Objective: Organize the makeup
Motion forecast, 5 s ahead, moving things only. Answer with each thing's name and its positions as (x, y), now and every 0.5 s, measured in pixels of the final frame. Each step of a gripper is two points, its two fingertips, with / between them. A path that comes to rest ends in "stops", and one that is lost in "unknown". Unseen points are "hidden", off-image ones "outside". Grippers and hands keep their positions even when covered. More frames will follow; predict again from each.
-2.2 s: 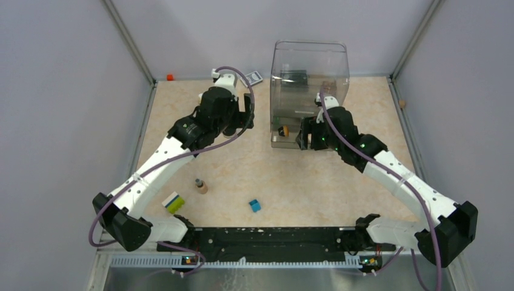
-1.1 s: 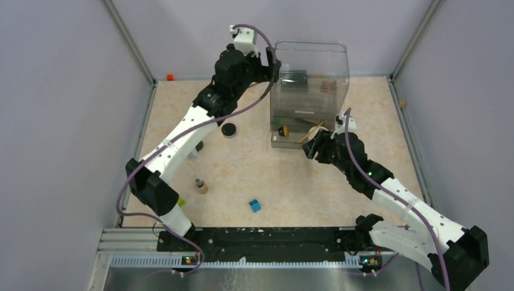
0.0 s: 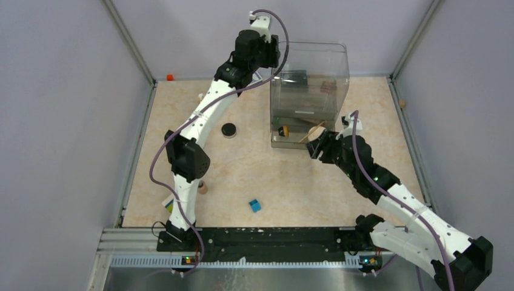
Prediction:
clear acrylic makeup organizer: (308, 96) (308, 96) (306, 99) (305, 102) (304, 105) (304, 106) (305, 106) stops
clear hinged organizer lid: (309, 79) (309, 79) (308, 82) (308, 85) (306, 90) stops
organizer drawer with brushes and puff: (303, 133) (303, 133) (298, 137) (295, 140) (296, 144) (298, 146) (299, 145) (301, 140) (300, 131) stops
robot's left gripper: (266, 52)/(279, 54) (274, 53)/(276, 53) (277, 53)/(277, 53) (277, 56)/(277, 56) (269, 66)/(269, 66) (268, 68)/(268, 68) stops
robot's right gripper: (308, 143)/(320, 145) (308, 149)/(320, 151) (307, 155)/(311, 155) (297, 154)/(300, 154) (301, 157)/(304, 157) (302, 167)/(304, 167) (308, 163)/(311, 164) (313, 153)/(316, 153) (304, 144)/(307, 144) (303, 136)/(308, 136) (301, 136)/(308, 136)

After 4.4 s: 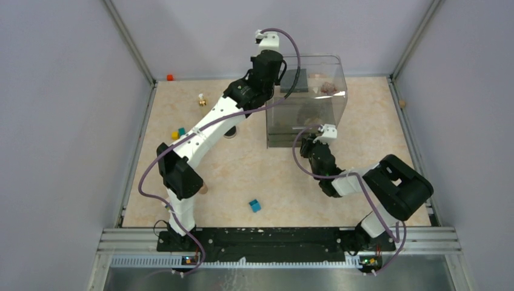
clear hinged organizer lid: (307, 92) (307, 92) (308, 94) (311, 97) (312, 99) stops
robot's left gripper: (268, 71)/(268, 71) (268, 71)/(268, 71) (268, 72)/(268, 72) (274, 77)/(278, 77) (258, 75)/(273, 78) (213, 98)/(230, 98) (207, 105)/(224, 106) (204, 105)/(222, 105) (201, 109)/(222, 110) (196, 108)/(218, 108) (195, 108)/(217, 108)
robot's right gripper: (304, 137)/(308, 137) (301, 135)/(308, 136) (306, 134)/(313, 134) (315, 140)/(322, 142) (312, 143)/(318, 144) (313, 147)/(317, 148) (314, 145)/(316, 147) (312, 145)/(312, 146) (311, 145)/(311, 145) (313, 144)/(313, 144) (313, 138)/(313, 138)

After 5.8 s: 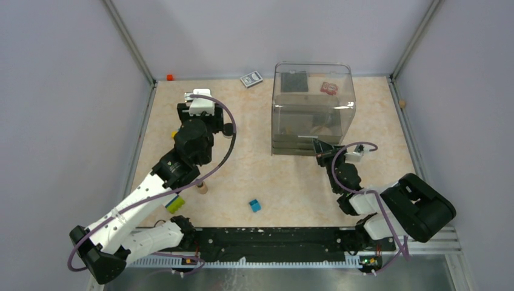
clear hinged organizer lid: (313, 100) (313, 100) (314, 99) (316, 96) (318, 92) (321, 79) (322, 64) (323, 51) (322, 44) (320, 40) (318, 37)
robot's right gripper: (314, 136)/(314, 137) (315, 136)/(315, 136) (315, 135)/(315, 136) (322, 127)/(322, 127) (328, 112)/(329, 112) (327, 90)/(327, 90) (326, 65)/(326, 66) (332, 41)/(332, 41) (324, 30)/(325, 31) (322, 24)/(322, 24) (323, 25)/(323, 25)

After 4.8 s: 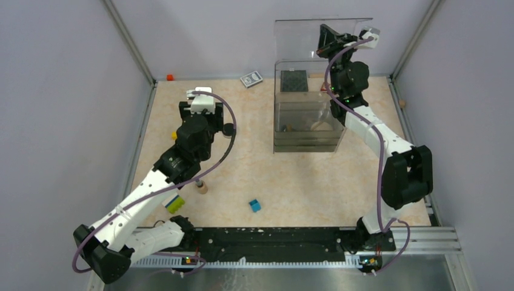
robot's left gripper: (195, 108)/(216, 108) (195, 108)/(216, 109) (196, 108)/(217, 109) (196, 108)/(217, 109) (194, 108)/(219, 109) (193, 108)/(221, 109) (192, 109)/(220, 110) (192, 111)/(220, 110) (203, 119)/(229, 120) (211, 116)/(237, 117) (191, 123)/(218, 120)
robot's right gripper: (323, 25)/(323, 25) (321, 26)/(322, 26) (321, 26)/(322, 26) (319, 41)/(319, 41) (315, 53)/(315, 53) (312, 112)/(313, 112) (303, 164)/(306, 164) (308, 174)/(324, 173) (311, 167)/(336, 167) (309, 166)/(334, 164) (305, 165)/(329, 161)

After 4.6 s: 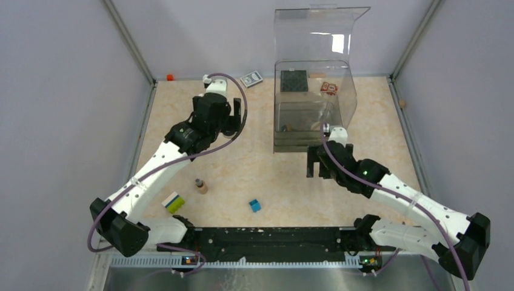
robot's left gripper: (211, 116)/(236, 117) (188, 124)/(215, 120) (175, 128)/(201, 122) (153, 139)/(180, 129) (150, 146)/(176, 135) (151, 150)/(177, 138) stops
robot's right gripper: (309, 166)/(334, 164) (302, 166)/(326, 161) (284, 170)/(304, 161) (231, 166)/(250, 151) (204, 136)/(223, 125) (199, 123)/(217, 112) (196, 115)/(214, 106) (195, 116)/(211, 107) (197, 112)/(213, 104) (196, 111)/(212, 103) (198, 106)/(208, 101)

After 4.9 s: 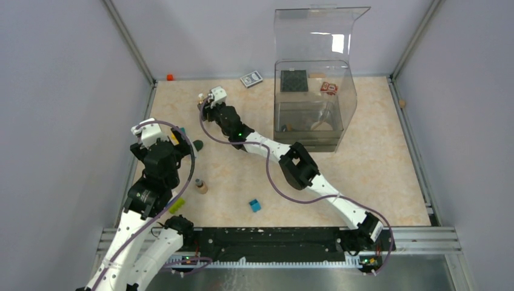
cream pump bottle with gold collar: (205, 108) (205, 108) (211, 121) (216, 127) (217, 126) (217, 123) (216, 124) (217, 126) (237, 145) (291, 107) (300, 97)
robot's right gripper: (198, 106)/(208, 101) (199, 106)/(206, 102) (204, 118)/(211, 113) (209, 125)/(216, 120) (209, 124)/(217, 118) (208, 117)/(218, 110) (208, 120)/(218, 113) (208, 123)/(215, 117) (224, 144)/(230, 134) (287, 102)/(298, 97) (297, 86)/(308, 84)

